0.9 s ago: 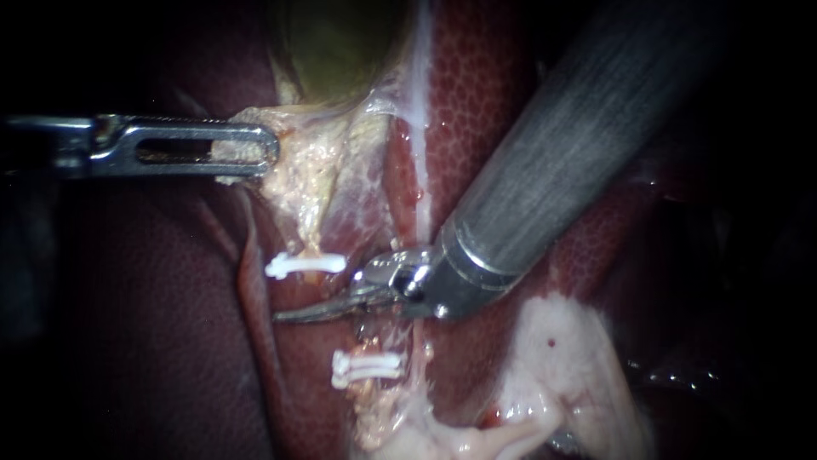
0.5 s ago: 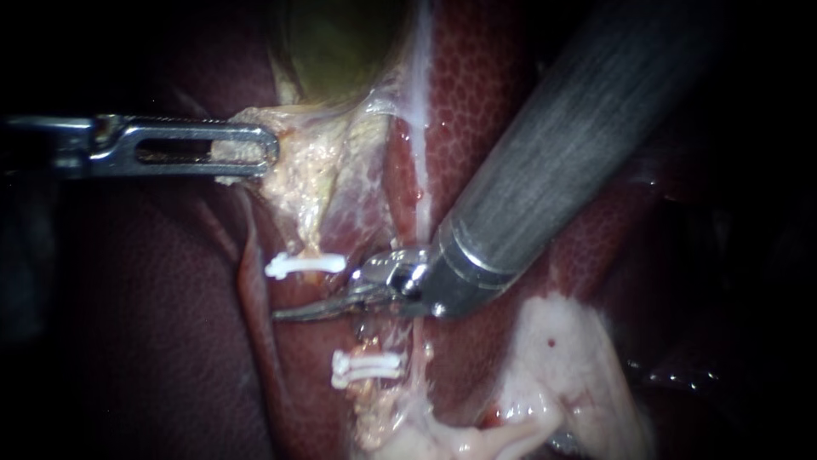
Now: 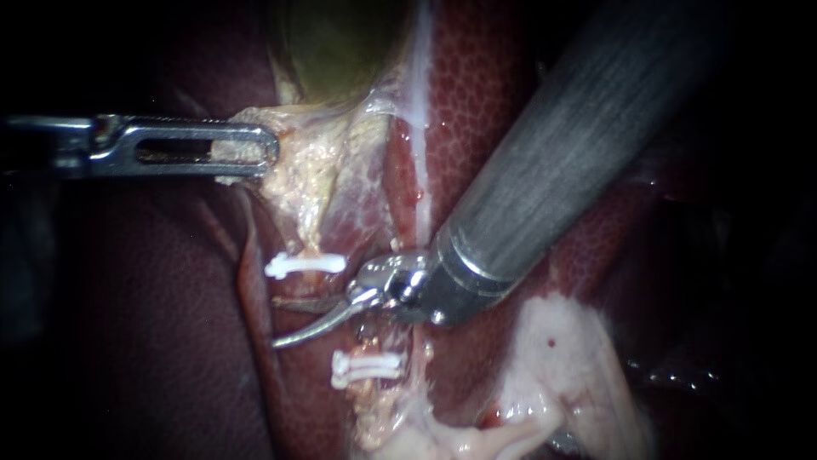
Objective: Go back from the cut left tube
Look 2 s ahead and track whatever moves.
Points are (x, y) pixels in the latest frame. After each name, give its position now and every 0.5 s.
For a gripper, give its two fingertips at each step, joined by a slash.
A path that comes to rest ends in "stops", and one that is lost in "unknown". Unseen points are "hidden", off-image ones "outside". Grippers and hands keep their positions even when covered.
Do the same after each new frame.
gallbladder neck with clipped duct: (306, 179) (306, 179) (306, 179) (310, 181) (338, 188)
left gripper: (278, 147)/(272, 155) (278, 147)/(272, 155) (277, 147)/(271, 155) (282, 149)/(276, 157) (324, 166)/(318, 174)
right gripper: (273, 345)/(274, 303) (320, 357)/(312, 309) (444, 322)/(428, 264) (513, 291)/(499, 226) (509, 291)/(495, 226)

